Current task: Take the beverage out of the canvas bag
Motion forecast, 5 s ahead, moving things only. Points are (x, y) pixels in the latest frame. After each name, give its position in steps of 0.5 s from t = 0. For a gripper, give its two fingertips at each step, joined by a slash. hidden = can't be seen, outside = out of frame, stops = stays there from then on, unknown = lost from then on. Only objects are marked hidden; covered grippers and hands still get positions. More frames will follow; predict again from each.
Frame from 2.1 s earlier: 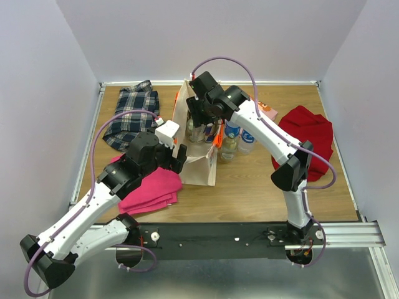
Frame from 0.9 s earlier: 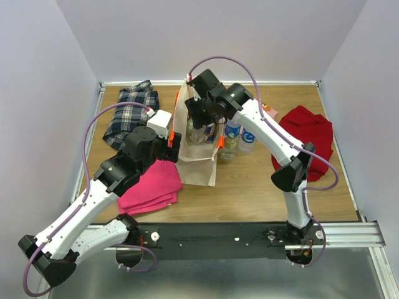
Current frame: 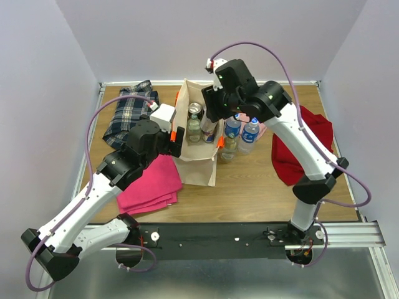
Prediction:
silver beverage can: (208, 121) (219, 112) (226, 108) hidden (251, 136) (249, 144) (250, 147) (247, 148) (246, 150) stops
robot's right gripper: (208, 115)/(221, 109) (219, 107)/(233, 102) (235, 106)/(250, 102) (248, 121)/(263, 118) (249, 134)/(264, 132) (245, 140)/(259, 138) (248, 142)/(261, 142) (245, 144)/(258, 144) (244, 146)/(256, 145) (242, 147)/(254, 146) (241, 146)/(253, 145)

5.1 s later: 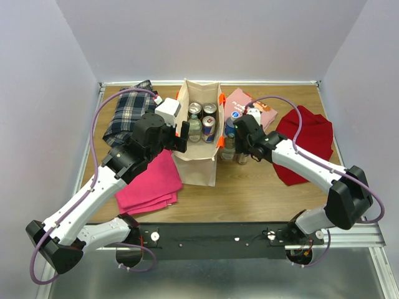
robot's left gripper: (165, 127)/(188, 135) (165, 127)/(188, 135) (165, 127)/(188, 135) (166, 127)/(188, 135) (166, 128)/(188, 136) (166, 134)/(187, 143) (167, 144)/(187, 154) (172, 145)/(191, 156) (172, 144)/(191, 156) (166, 140)/(187, 148) (164, 134)/(186, 141)
robot's right gripper: (241, 146)/(253, 145) (242, 146)/(254, 146) (240, 143)/(258, 143) (239, 130)/(258, 131) (230, 116)/(248, 115) (210, 111)/(225, 109) (201, 118)/(215, 115) (196, 116)/(209, 113) (194, 126)/(207, 124) (190, 117)/(203, 115) (189, 120)/(200, 117)

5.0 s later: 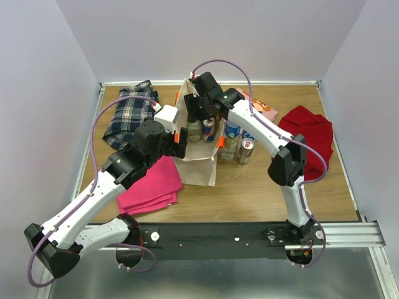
robot's right gripper: (189, 120)/(200, 117) (188, 118)/(198, 115) (188, 120)/(198, 117) (189, 121)/(197, 119) (190, 120)/(197, 118) (190, 121)/(198, 119) (191, 121)/(197, 119) (190, 123)/(195, 120) (189, 124)/(194, 121) (188, 127)/(194, 124) (188, 128)/(193, 125)

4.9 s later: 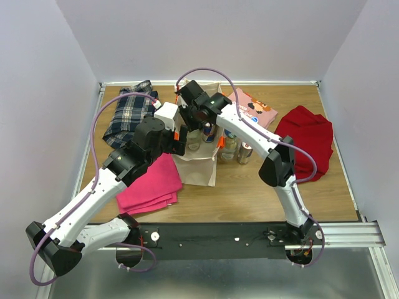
clear glass bottle: (194, 136) (193, 134) (193, 135) (195, 135) (196, 134) (199, 135) (201, 134) (203, 129) (205, 124) (206, 120) (221, 116)
robot's left gripper: (163, 131)/(185, 138) (163, 131)/(185, 138) (162, 131)/(185, 137) (162, 128)/(185, 133) (162, 127)/(186, 131) (162, 122)/(186, 126) (163, 121)/(187, 124) (164, 122)/(187, 125) (163, 121)/(187, 126) (166, 123)/(189, 128) (166, 123)/(189, 129)
robot's right gripper: (188, 129)/(193, 126) (189, 126)/(194, 124) (188, 128)/(193, 125) (191, 128)/(196, 125) (193, 126)/(199, 123) (196, 127)/(201, 124) (199, 128)/(204, 125) (201, 126)/(207, 123) (204, 118)/(210, 116) (206, 110)/(212, 108) (218, 103)/(225, 100)

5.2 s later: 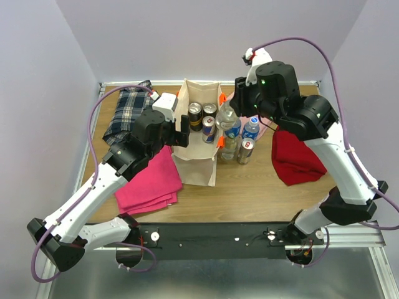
clear glass bottle: (228, 115) (249, 128) (244, 147) (240, 155) (237, 158) (234, 159) (232, 160) (229, 160) stops
robot's right gripper: (231, 101)/(239, 99) (250, 116)/(258, 114) (243, 138)/(250, 136) (239, 151)/(245, 149) (236, 151)/(242, 149) (235, 152)/(241, 150) (230, 154)/(236, 152) (227, 154)/(233, 151) (226, 153)/(232, 151) (224, 151)/(234, 148) (225, 138)/(237, 136)

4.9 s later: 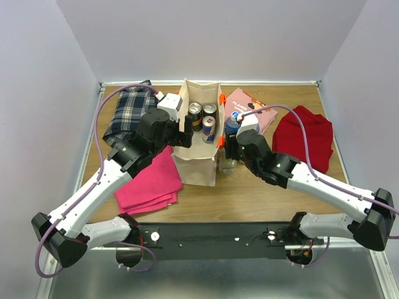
robot's left gripper: (170, 126)/(192, 132) (175, 135)/(195, 144) (172, 139)/(192, 149) (177, 142)/(181, 144) (175, 145)/(175, 145) (164, 140)/(185, 149) (166, 139)/(187, 148) (168, 139)/(188, 150) stops
robot's right gripper: (225, 143)/(237, 140) (219, 114)/(235, 111) (195, 110)/(210, 105) (191, 115)/(205, 110) (189, 116)/(203, 111) (187, 120)/(200, 115) (188, 125)/(202, 120) (198, 128)/(214, 124) (197, 125)/(213, 120) (199, 129)/(215, 123) (198, 131)/(213, 126)

